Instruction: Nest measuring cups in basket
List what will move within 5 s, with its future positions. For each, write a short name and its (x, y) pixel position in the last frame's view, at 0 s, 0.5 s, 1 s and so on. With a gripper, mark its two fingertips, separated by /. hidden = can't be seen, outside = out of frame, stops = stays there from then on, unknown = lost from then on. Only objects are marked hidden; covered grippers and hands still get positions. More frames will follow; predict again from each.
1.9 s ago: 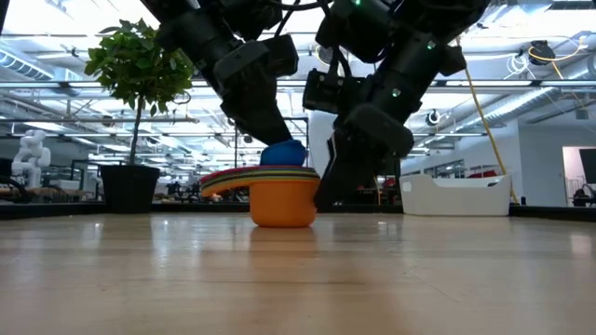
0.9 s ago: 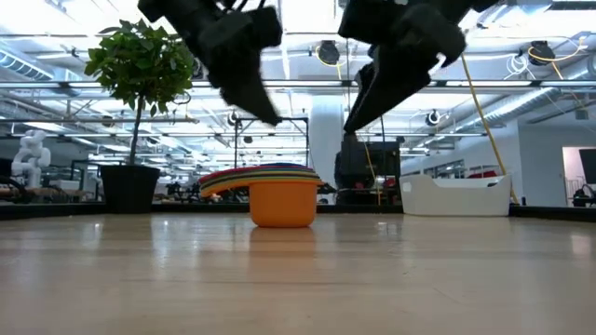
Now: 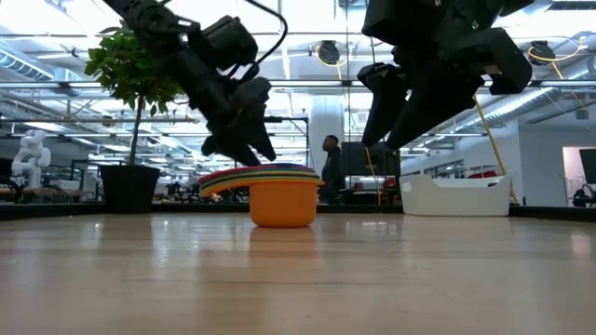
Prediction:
blue measuring cup: (281, 171) (281, 171) (281, 168) (282, 158) (282, 167) (281, 171) (280, 170) (278, 169) (278, 169) (279, 168) (282, 155)
robot's left gripper: (263, 168)/(274, 158) (258, 181)/(276, 163) (268, 185)/(280, 172) (278, 185)/(289, 171) (280, 150)/(287, 134) (273, 149)/(280, 136) (266, 156)/(274, 146) (263, 158)/(273, 148) (251, 179)/(273, 159) (277, 176)/(289, 157) (297, 146)/(297, 145)
robot's right gripper: (392, 139)/(372, 138) (394, 140)/(374, 139) (388, 136)/(369, 135) (389, 137)/(370, 136) (340, 104)/(332, 105) (291, 118)/(293, 124) (294, 161)/(296, 163) (299, 167)/(301, 167) (299, 167)/(301, 167) (299, 167)/(301, 168) (303, 156)/(305, 157)

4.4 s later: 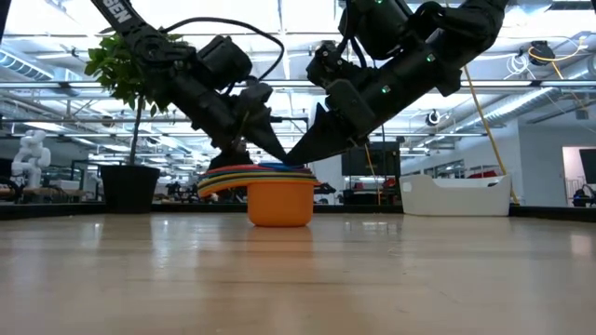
blue measuring cup: (278, 170) (282, 158) (292, 115) (306, 53) (320, 4) (325, 1) (332, 0) hidden hidden (331, 0) (337, 41)
robot's left gripper: (272, 183)/(287, 161) (294, 152)/(294, 149) (303, 101)/(304, 100) (300, 2)/(300, 2) outside outside outside outside outside outside (273, 8)/outside
robot's right gripper: (299, 167)/(301, 168) (300, 164)/(302, 165) (331, 85)/(332, 91) (349, 20)/(346, 38) (353, 14)/(349, 29) (357, 0)/(350, 18) outside/(350, 10) outside/(352, 1) outside (358, 11)/(358, 11) (379, 54)/(379, 54)

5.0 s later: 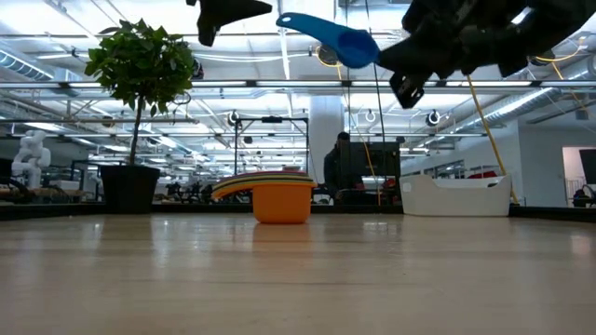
blue measuring cup: (337, 41) (292, 96) (282, 116) (272, 136) (264, 153) (264, 159) (263, 168) (262, 177) stops
robot's left gripper: (273, 8)/outside outside outside outside outside outside outside outside (238, 114)/(240, 115) (249, 154)/(254, 157) (250, 173)/(252, 179)
robot's right gripper: (379, 54)/(379, 54) (346, 105)/(346, 105) (304, 129)/(304, 129) (309, 149)/(309, 149) (306, 151)/(306, 151) (306, 157)/(306, 159) (308, 160)/(308, 165) (313, 122)/(312, 144) (364, 86)/(358, 105) (391, 45)/(381, 65) (392, 46)/(382, 67)

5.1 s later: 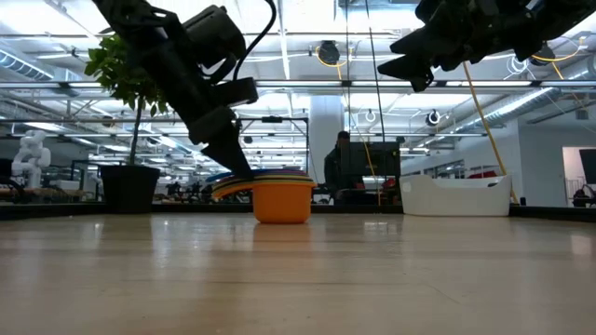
blue measuring cup: (262, 177) (262, 177) (264, 177) (265, 177) (267, 177) (268, 177) (269, 177) (270, 177) (271, 177) stops
robot's left gripper: (249, 173)/(252, 179) (243, 177)/(243, 185) (235, 176)/(235, 190) (223, 183)/(223, 196) (242, 180)/(237, 186) (251, 176)/(246, 178) (243, 181)/(238, 182) (239, 154)/(237, 159) (242, 157)/(240, 181) (231, 160)/(235, 201) (232, 175)/(238, 207)
robot's right gripper: (393, 47)/(382, 67) (394, 50)/(383, 70) (394, 50)/(384, 70) (394, 51)/(383, 70) (399, 65)/(387, 82) stops

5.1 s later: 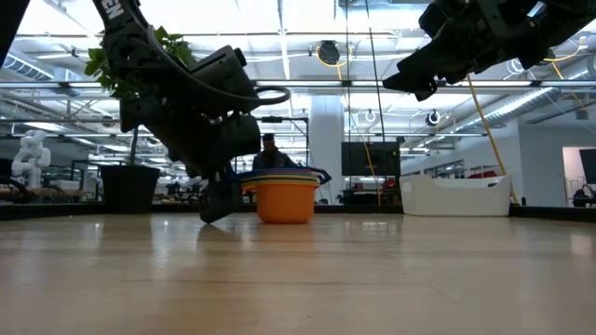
nested measuring cups with orange outer cup: (282, 196) (283, 188) (293, 156) (318, 95) (341, 62) (359, 83) (377, 104) (387, 117) (390, 125) (393, 132) (400, 132)
blue measuring cup: (277, 176) (280, 165) (290, 132) (314, 74) (338, 44) (356, 67) (374, 89) (384, 102) (386, 108) (389, 114) (396, 114)
robot's left gripper: (234, 178)/(241, 206) (241, 188)/(243, 196) (248, 173)/(250, 180) (284, 99)/(287, 105) (306, 65)/(310, 70) (337, 84)/(341, 88) (349, 102)/(353, 107) (345, 122)/(348, 126) (343, 129)/(345, 134) (350, 126)/(352, 131) (354, 125)/(356, 130)
robot's right gripper: (399, 64)/(387, 81) (399, 64)/(387, 81) (399, 65)/(388, 81) (423, 40)/(417, 57) (428, 75)/(430, 80) (430, 80)/(435, 79) (436, 75)/(445, 70) (423, 87)/(429, 81) (415, 99)/(420, 92) (403, 106)/(406, 100) (388, 111)/(395, 104)

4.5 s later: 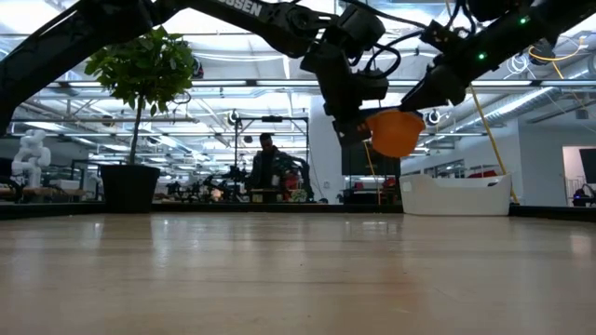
nested measuring cups with orange outer cup: (393, 132) (400, 132) (407, 131) (413, 132) (417, 134) (418, 135) (418, 136) (419, 140) (418, 140) (418, 142) (422, 149)
blue measuring cup: (389, 114) (396, 114) (403, 114) (408, 114) hidden hidden hidden hidden hidden hidden hidden
robot's left gripper: (350, 126)/(352, 131) (354, 125)/(356, 130) (362, 123)/(364, 128) (371, 116)/(372, 122) (375, 111)/(377, 117) (375, 110)/(377, 115) (376, 109)/(378, 113) (380, 111)/(380, 111) (379, 111)/(379, 111) (375, 108)/(378, 115) (352, 109)/(359, 124)
robot's right gripper: (403, 106)/(406, 100) (388, 111)/(395, 104) (384, 116)/(390, 107) (387, 119)/(390, 108) (395, 118)/(397, 112) (395, 118)/(396, 114) (395, 118)/(396, 114) (394, 120)/(396, 112) (396, 119)/(397, 115) (396, 119)/(397, 116) (399, 123)/(400, 120)

